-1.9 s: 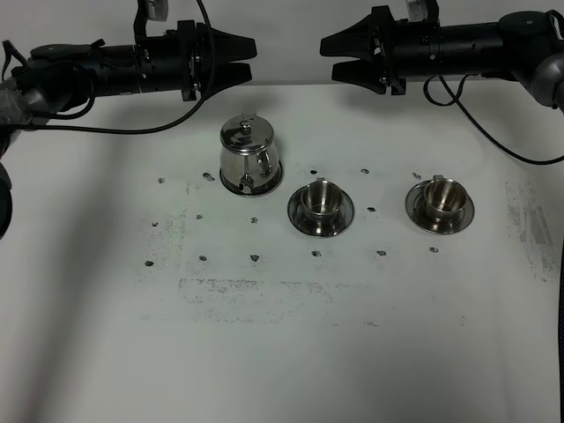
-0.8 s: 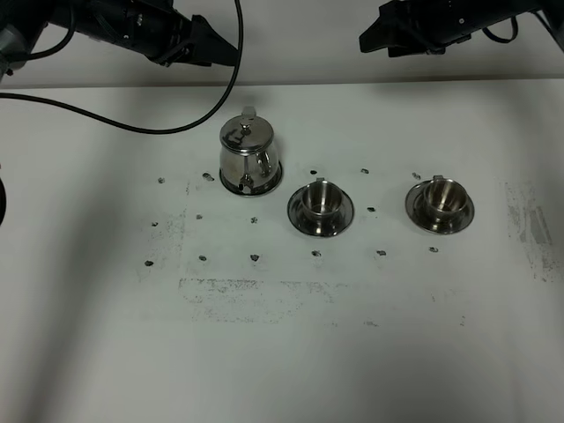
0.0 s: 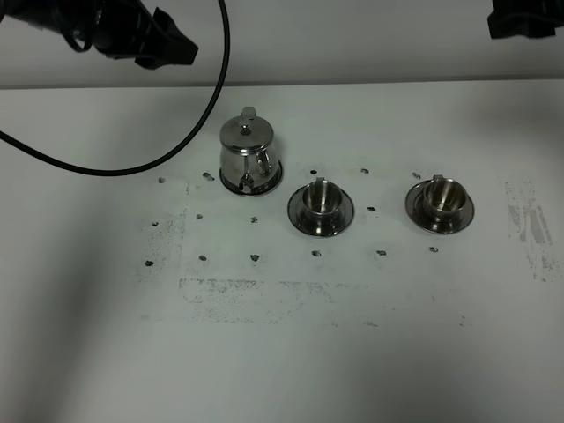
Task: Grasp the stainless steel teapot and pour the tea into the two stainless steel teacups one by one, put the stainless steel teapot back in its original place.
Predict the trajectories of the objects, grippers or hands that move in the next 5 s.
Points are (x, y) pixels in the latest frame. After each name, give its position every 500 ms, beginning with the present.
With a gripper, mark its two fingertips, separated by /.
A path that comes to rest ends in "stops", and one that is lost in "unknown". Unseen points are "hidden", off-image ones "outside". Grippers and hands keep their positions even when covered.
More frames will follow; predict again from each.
left gripper: (183, 60)/(196, 55) (178, 70)/(191, 59) (173, 79)/(187, 64) (173, 79)/(187, 64) (172, 80)/(186, 65) (174, 79)/(188, 64) (192, 53)/(208, 48) (218, 34)/(236, 32) (248, 53)/(268, 49) (259, 97)/(278, 92) (258, 107)/(277, 102)

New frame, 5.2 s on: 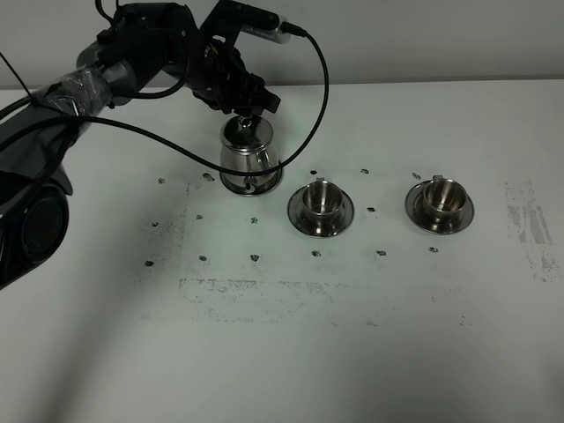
left gripper: (258, 111)/(277, 106) (239, 117)/(254, 110) (204, 115)/(215, 109) (153, 105)/(163, 96) (112, 130)/(140, 115) (130, 158)/(159, 140) (162, 146)/(185, 133) (168, 151)/(190, 138) (173, 156)/(196, 142) (179, 162)/(202, 147) (182, 169)/(203, 158)

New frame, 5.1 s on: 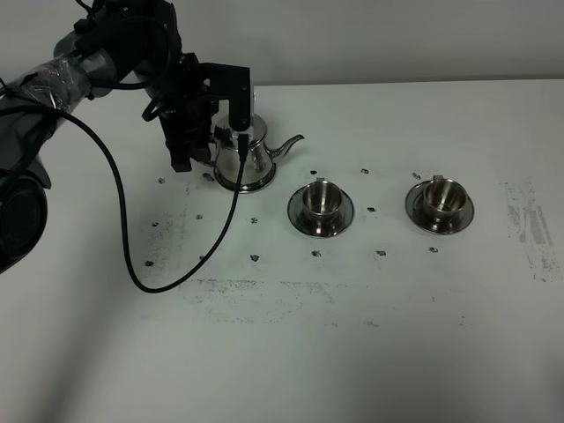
stainless steel teapot: (243, 151) (241, 151) (240, 152) (240, 152) (240, 152) (240, 152) (241, 151) (243, 150) (246, 149) (260, 140) (282, 125)
left gripper: (182, 170)/(203, 160) (186, 164)/(200, 152) (189, 158)/(198, 146) (193, 155)/(201, 143) (204, 162)/(211, 149) (210, 167)/(217, 152) (217, 167)/(221, 154) (221, 169)/(224, 157) (218, 170)/(223, 157) (227, 161)/(233, 150) (245, 146)/(252, 137)

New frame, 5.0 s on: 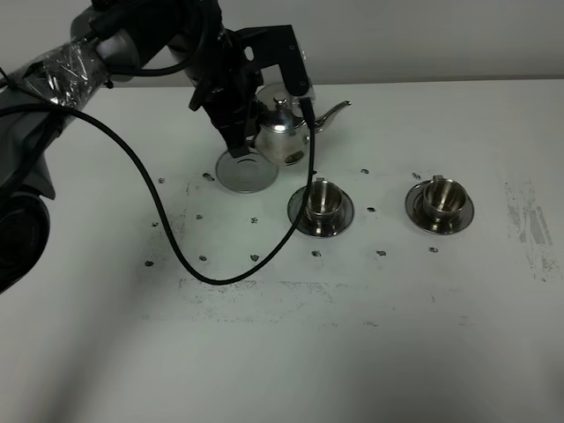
stainless steel teapot: (282, 125) (313, 123) (343, 121) (362, 126) (372, 132) (377, 136) (387, 138) (393, 136) (392, 133) (390, 129) (390, 129)
left gripper: (245, 146)/(252, 137) (275, 136)/(281, 128) (305, 127)/(309, 119) (322, 127)/(327, 120) (332, 129)/(338, 122) (340, 129)/(345, 122) (351, 125)/(357, 118) (358, 122)/(363, 114) (359, 117)/(364, 110) (358, 112)/(363, 105) (360, 110)/(365, 103)

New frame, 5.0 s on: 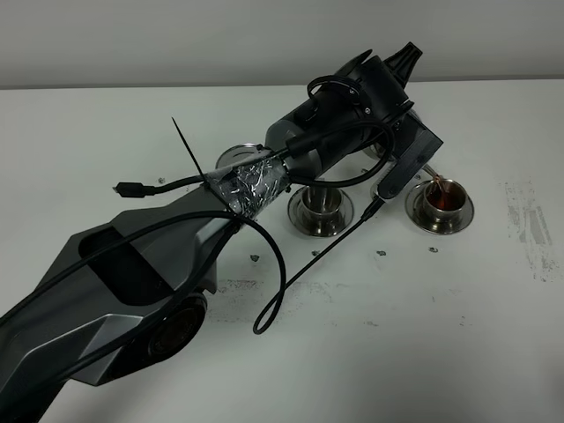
stainless steel teapot: (390, 129) (392, 127) (394, 126) (395, 127) (396, 128) (400, 126) (412, 126) (398, 182) (395, 214) (388, 242) (388, 246)
left gripper: (360, 110)/(365, 103) (362, 108)/(367, 100) (365, 105)/(370, 98) (366, 106)/(371, 99) (364, 110)/(369, 103) (364, 116)/(369, 109) (372, 125)/(376, 118) (355, 187)/(360, 179) (357, 228)/(362, 219) (353, 262)/(358, 252) (355, 267)/(359, 258)

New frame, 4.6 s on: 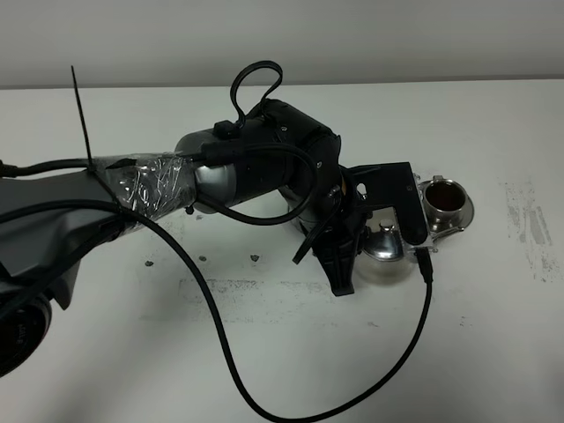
stainless steel teapot: (386, 245) (389, 247) (326, 199) (263, 158) (230, 145) (239, 153) (246, 159) (258, 147) (261, 144) (265, 142) (271, 141)
left gripper: (352, 264)/(356, 255) (355, 268)/(359, 258) (288, 217)/(293, 208) (222, 168)/(227, 160) (189, 144)/(194, 136) (201, 148)/(206, 140) (210, 148)/(215, 140) (222, 135)/(228, 127) (228, 130)/(233, 122) (233, 125)/(239, 118) (241, 121)/(247, 114)

